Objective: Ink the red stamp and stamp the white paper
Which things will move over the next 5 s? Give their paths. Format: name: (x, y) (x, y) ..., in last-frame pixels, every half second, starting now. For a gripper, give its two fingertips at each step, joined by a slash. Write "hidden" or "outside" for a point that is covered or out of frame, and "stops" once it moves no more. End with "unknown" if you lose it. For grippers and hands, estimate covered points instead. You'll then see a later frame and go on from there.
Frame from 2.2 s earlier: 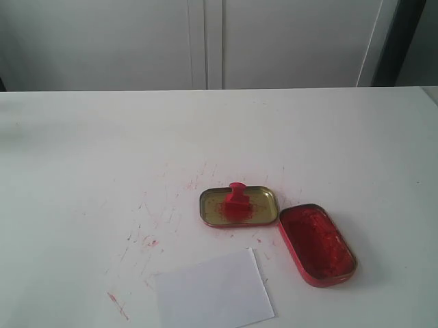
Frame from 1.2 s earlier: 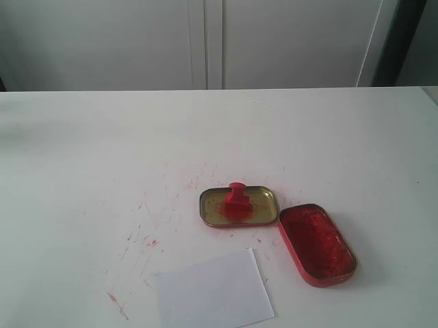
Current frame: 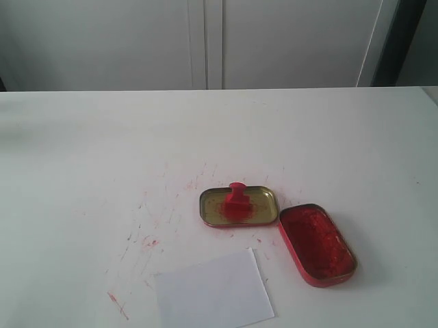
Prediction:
robot's right gripper: outside outside (425, 107)/(425, 107) (394, 128)/(394, 128) (335, 138)/(335, 138) (275, 159)/(275, 159) (242, 165)/(242, 165) (230, 180)/(234, 164) (234, 197)/(237, 180) (235, 206)/(238, 190) (235, 202)/(237, 193)

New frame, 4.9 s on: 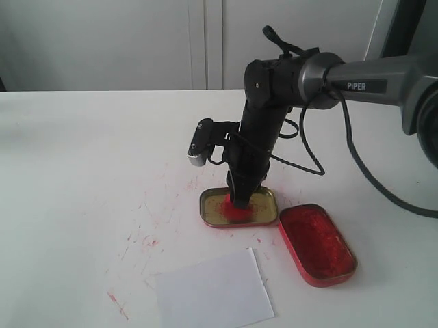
red stamp: (237, 198) (237, 198) (238, 197) (239, 191) (242, 184) (255, 184) (275, 195) (297, 203) (319, 211) (328, 218) (334, 223)
robot's right gripper: (235, 203)/(237, 192) (236, 200)/(237, 195) (235, 196)/(237, 191) (237, 195)/(240, 191) (235, 183)/(241, 180) (249, 182)/(255, 179) (270, 199)/(277, 196) (313, 219)/(319, 216) (319, 219)/(326, 217) (320, 214)/(328, 212) (327, 222)/(335, 220)

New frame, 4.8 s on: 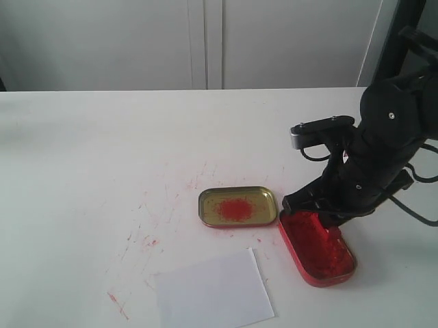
red stamp: (329, 221) (342, 226) (337, 231) (331, 234) (322, 235) (313, 234) stops
robot's right gripper: (323, 224)/(331, 223) (335, 225)/(343, 224) (327, 233)/(335, 232) (328, 239)/(335, 238) (317, 232)/(325, 231) (311, 234)/(319, 233) (308, 231)/(316, 230) (309, 235)/(317, 234) (307, 242)/(315, 241) (308, 246)/(315, 245) (307, 247)/(314, 246)

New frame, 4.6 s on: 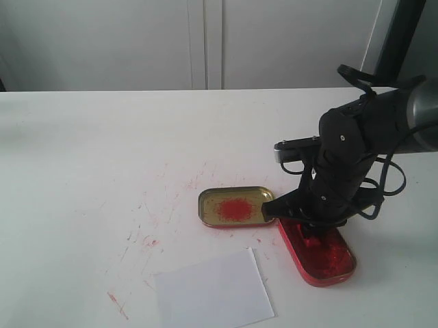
red ink tin: (318, 245) (318, 245) (318, 246) (319, 247) (324, 252) (321, 246) (321, 246) (322, 247) (320, 246) stops
robot's right gripper: (308, 247)/(315, 246) (306, 246)/(314, 245) (305, 241)/(313, 240) (308, 239)/(316, 238) (314, 240)/(322, 239) (309, 233)/(317, 232) (308, 234)/(316, 233) (309, 235)/(316, 234) (307, 234)/(314, 234) (308, 237)/(315, 236) (302, 235)/(309, 235)

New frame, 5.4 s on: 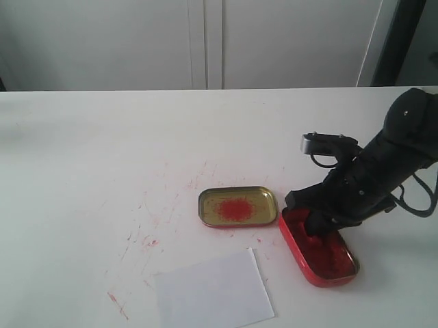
red stamp: (313, 230) (312, 232) (307, 225) (306, 215) (296, 217) (270, 239) (246, 262) (226, 276) (217, 280) (214, 282) (209, 284)
robot's right gripper: (305, 233)/(312, 233) (305, 236)/(311, 237) (303, 231)/(309, 231) (302, 221)/(308, 221) (305, 201)/(311, 201) (265, 233)/(273, 231) (240, 261)/(248, 257) (224, 280)/(232, 274) (203, 283)/(209, 276) (206, 282)/(212, 275) (202, 285)/(208, 278)

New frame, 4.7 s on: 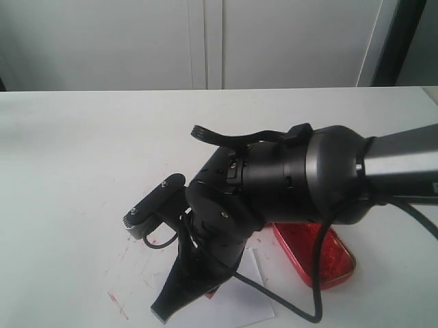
red stamp: (209, 283) (209, 284) (209, 286) (207, 290) (206, 293) (204, 290) (196, 280) (198, 277) (201, 278) (204, 278) (206, 284)
white paper: (212, 292) (212, 292) (212, 292) (211, 292) (210, 292) (207, 290) (200, 284) (203, 284) (206, 286) (208, 288) (210, 295)
robot's right gripper: (201, 281)/(207, 274) (203, 289)/(209, 282) (201, 286)/(207, 279) (203, 306)/(209, 299) (203, 308)/(209, 301) (195, 297)/(201, 290) (190, 280)/(196, 274) (196, 279)/(203, 275) (201, 280)/(208, 277) (200, 280)/(207, 277) (203, 288)/(210, 285)

